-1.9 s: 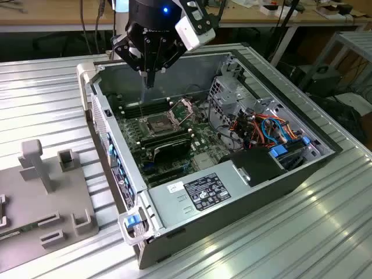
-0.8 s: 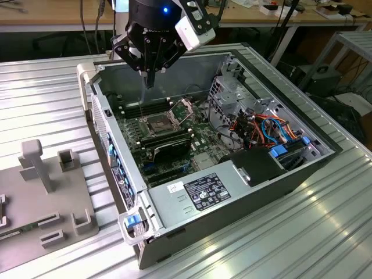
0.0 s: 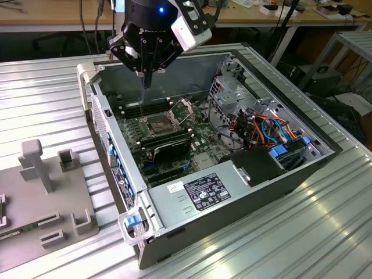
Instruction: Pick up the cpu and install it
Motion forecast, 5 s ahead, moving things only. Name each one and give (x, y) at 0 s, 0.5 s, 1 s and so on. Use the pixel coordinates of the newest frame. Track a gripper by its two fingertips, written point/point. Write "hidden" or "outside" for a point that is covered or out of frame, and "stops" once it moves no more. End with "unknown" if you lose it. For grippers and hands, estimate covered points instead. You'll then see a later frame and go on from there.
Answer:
gripper: (146, 85)/(145, 85) (141, 85)/(141, 86) (138, 86)/(138, 86) (137, 86)/(136, 86) (132, 87)/(131, 87) (126, 88)/(126, 88) (120, 89)/(120, 89) (119, 89)/(119, 89) (119, 89)/(118, 89) (113, 90)/(113, 90) (110, 90)/(110, 90)

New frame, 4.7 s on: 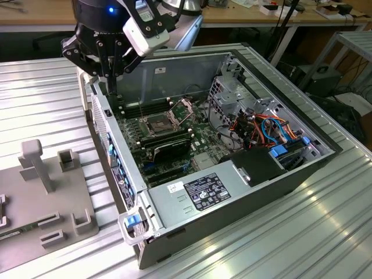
gripper: (112, 90)/(111, 90) (109, 91)/(108, 91) (105, 91)/(105, 91) (102, 92)/(101, 92) (95, 93)/(95, 93) (87, 94)/(87, 94) (80, 95)/(80, 95) (71, 97)/(70, 97) (61, 98)/(61, 98) (54, 99)/(53, 99) (44, 101)/(43, 101)

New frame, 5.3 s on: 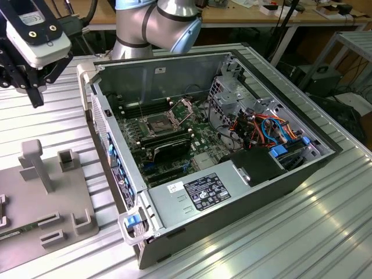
gripper: (37, 102)/(37, 102) (22, 105)/(22, 105) (3, 108)/(3, 108) outside outside outside outside outside outside outside outside

